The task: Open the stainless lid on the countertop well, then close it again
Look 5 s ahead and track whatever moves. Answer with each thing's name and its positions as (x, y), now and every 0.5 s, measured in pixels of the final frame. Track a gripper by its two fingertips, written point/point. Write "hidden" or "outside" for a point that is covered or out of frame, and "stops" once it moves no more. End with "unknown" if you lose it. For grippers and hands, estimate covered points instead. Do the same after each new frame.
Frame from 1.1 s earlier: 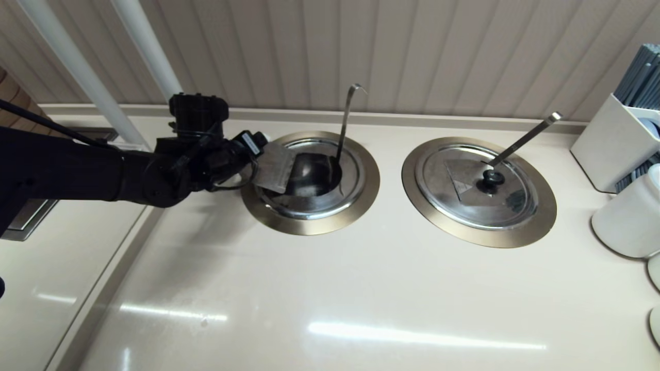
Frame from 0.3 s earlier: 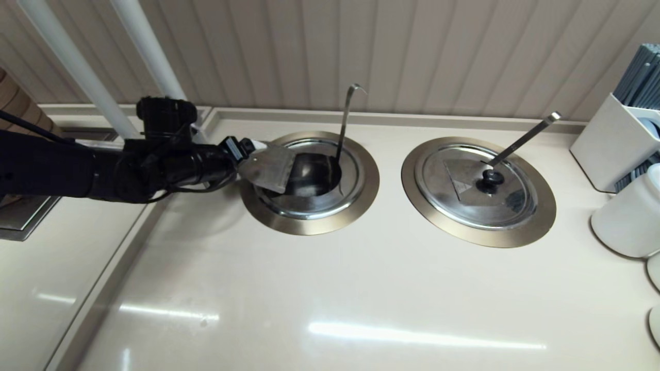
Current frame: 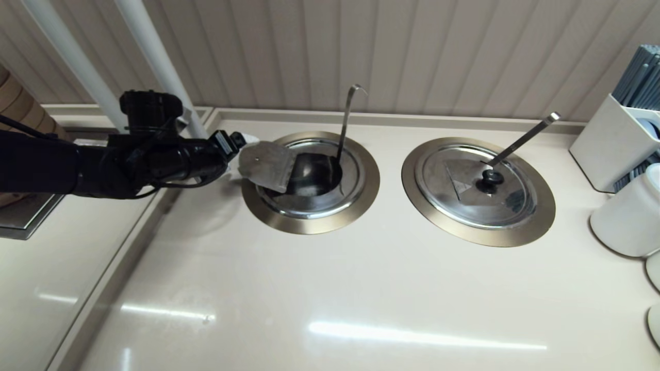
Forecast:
hinged stainless lid with black knob: (268, 166) (268, 166) (268, 166) (269, 166) (270, 165) (273, 162) (276, 160) (283, 158) (290, 157) (312, 172) (312, 172)
robot's left gripper: (225, 163)/(254, 136) (230, 165)/(258, 138) (242, 167)/(270, 140) (249, 166)/(277, 139) (251, 160)/(280, 132) (257, 155)/(287, 125) (263, 154)/(295, 125) (277, 162)/(310, 134) (282, 165)/(316, 138) (286, 166)/(322, 138) (282, 159)/(318, 131)

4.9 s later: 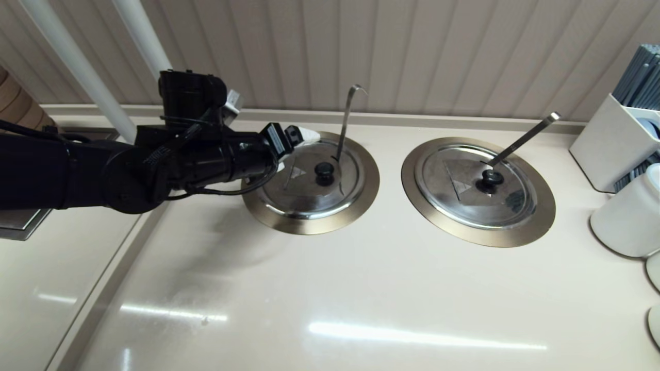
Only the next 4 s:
robot's left gripper: (284, 159)/(319, 131) (258, 152)/(298, 143) (251, 135)/(253, 134) (59, 153)/(61, 153) outside outside outside outside outside

